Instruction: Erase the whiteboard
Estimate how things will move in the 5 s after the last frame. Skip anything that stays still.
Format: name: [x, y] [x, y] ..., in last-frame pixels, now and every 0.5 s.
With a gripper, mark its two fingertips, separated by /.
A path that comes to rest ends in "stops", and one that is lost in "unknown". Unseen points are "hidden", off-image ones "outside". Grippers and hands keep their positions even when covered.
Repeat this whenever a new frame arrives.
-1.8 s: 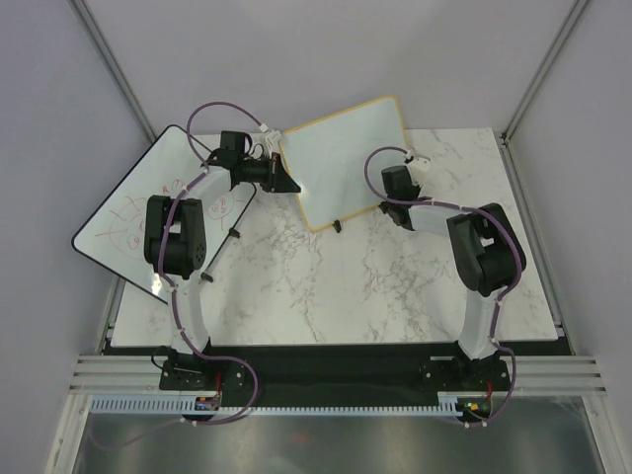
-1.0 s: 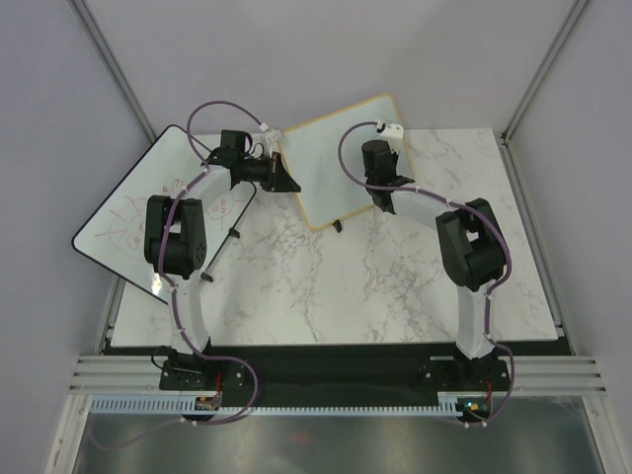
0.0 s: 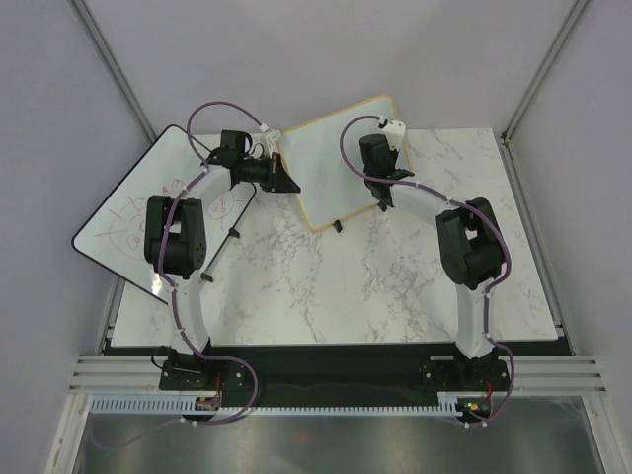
small yellow eraser: hidden hidden hidden hidden hidden hidden hidden hidden [377, 147] [374, 132] [378, 142]
robot's right gripper: [375, 159]/[383, 161] [355, 139]/[363, 141] [365, 162]/[374, 164] [355, 130]/[363, 132] [363, 169]/[371, 171] [345, 133]/[354, 134] [354, 174]/[363, 176] [360, 141]/[369, 143] [370, 150]/[377, 153] [372, 153]/[380, 156] [364, 134]/[371, 137]

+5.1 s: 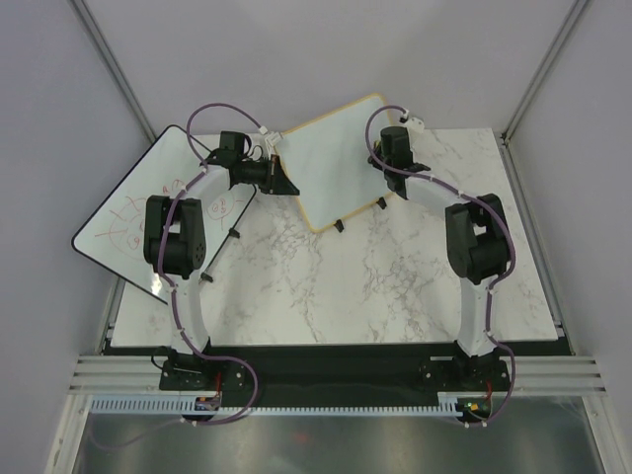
small yellow eraser: [379, 147] hidden hidden hidden hidden hidden hidden [372, 108] [367, 136] [355, 110] [359, 152]
robot's right gripper: [375, 152]/[383, 155] [392, 168]/[400, 171] [362, 113]/[371, 116] [397, 169]/[405, 172] [377, 106]/[385, 108] [388, 149]/[396, 151] [380, 110]/[389, 112] [366, 119]/[375, 121] [367, 163]/[375, 165] [344, 98]/[353, 99] [353, 162]/[361, 164]

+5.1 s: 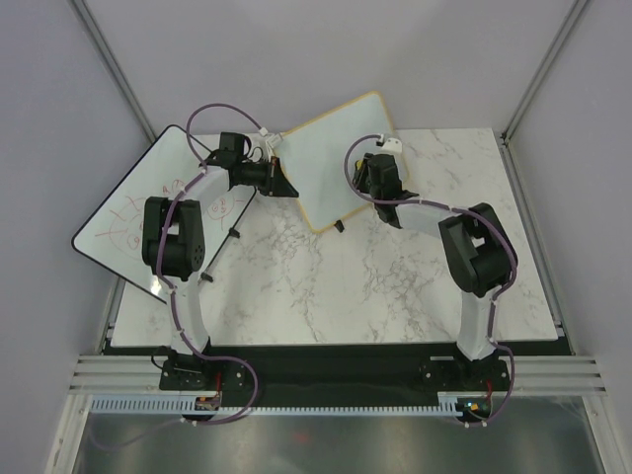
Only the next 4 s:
small yellow eraser: [361, 166] [418, 193] [441, 209] stops
robot's left gripper: [298, 195]/[298, 195] [299, 194]/[299, 195] [299, 194]/[299, 194] [298, 194]/[298, 195] [291, 196]/[294, 199] [289, 198]/[295, 202] [284, 198]/[296, 209] [260, 203]/[279, 218] [230, 261]/[254, 279]
robot's right gripper: [357, 174]/[365, 175] [411, 182]/[419, 185] [440, 211]/[448, 215] [432, 210]/[458, 219] [432, 209]/[458, 218] [432, 209]/[458, 218] [434, 203]/[460, 213] [440, 195]/[466, 206] [437, 209]/[462, 222]

